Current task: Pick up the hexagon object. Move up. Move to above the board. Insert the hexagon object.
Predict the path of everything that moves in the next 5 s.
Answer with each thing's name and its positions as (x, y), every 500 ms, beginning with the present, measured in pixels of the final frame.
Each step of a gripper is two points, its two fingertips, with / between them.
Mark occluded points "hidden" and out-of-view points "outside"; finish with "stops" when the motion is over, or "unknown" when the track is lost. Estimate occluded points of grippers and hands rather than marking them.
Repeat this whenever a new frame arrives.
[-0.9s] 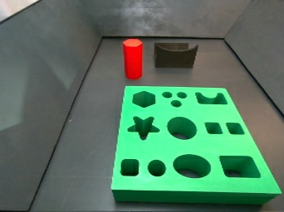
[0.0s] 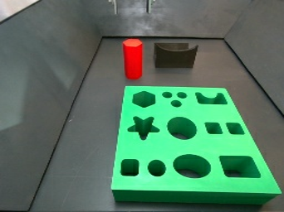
red hexagonal prism: (133, 59) (133, 59) (133, 59) (133, 59) (132, 59) (131, 59) (131, 59) (131, 46) (137, 24) (146, 4) hidden
gripper: (147, 14)/(119, 15) (145, 22)/(117, 25) (144, 31)/(116, 37) (145, 44)/(117, 51) (140, 53)/(124, 57) (137, 53)/(125, 56) (137, 53)/(125, 56) (138, 41)/(125, 44) (143, 21)/(130, 23) outside outside

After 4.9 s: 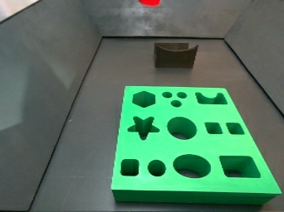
red hexagonal prism: hidden hidden hidden hidden hidden (145, 11) (144, 34) (143, 59) (143, 68) (144, 72) (145, 76)
gripper: outside outside outside outside outside (160, 3)/(137, 2) (158, 24)/(135, 23) (156, 51)/(135, 52) (155, 61)/(135, 61) (154, 68)/(134, 68) (156, 69)/(136, 70)

